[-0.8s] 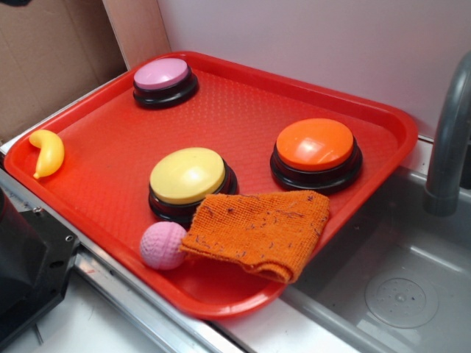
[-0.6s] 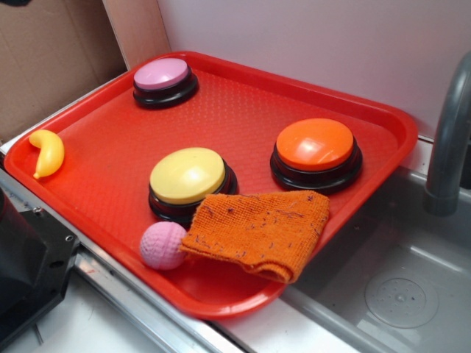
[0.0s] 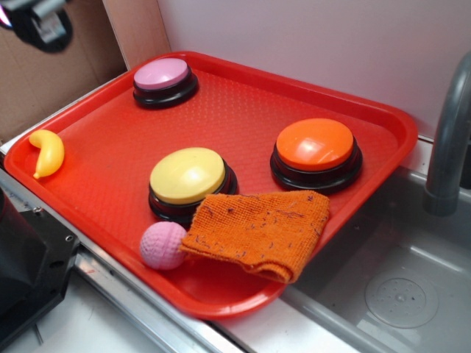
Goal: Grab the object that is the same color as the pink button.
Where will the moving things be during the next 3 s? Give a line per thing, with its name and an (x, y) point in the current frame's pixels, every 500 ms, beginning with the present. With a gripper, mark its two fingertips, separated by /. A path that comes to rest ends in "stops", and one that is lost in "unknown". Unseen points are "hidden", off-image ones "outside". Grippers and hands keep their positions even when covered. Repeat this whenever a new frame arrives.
pink dimpled ball: (163, 246) (163, 246) (163, 246) (163, 246) (163, 247) (149, 216) (107, 98)
robot's right gripper: (30, 27)/(63, 41) (109, 117)/(147, 135) (145, 194)/(186, 214) (167, 238)/(207, 259) (168, 246)/(207, 267) (163, 221)/(192, 236) (119, 106)/(146, 116)

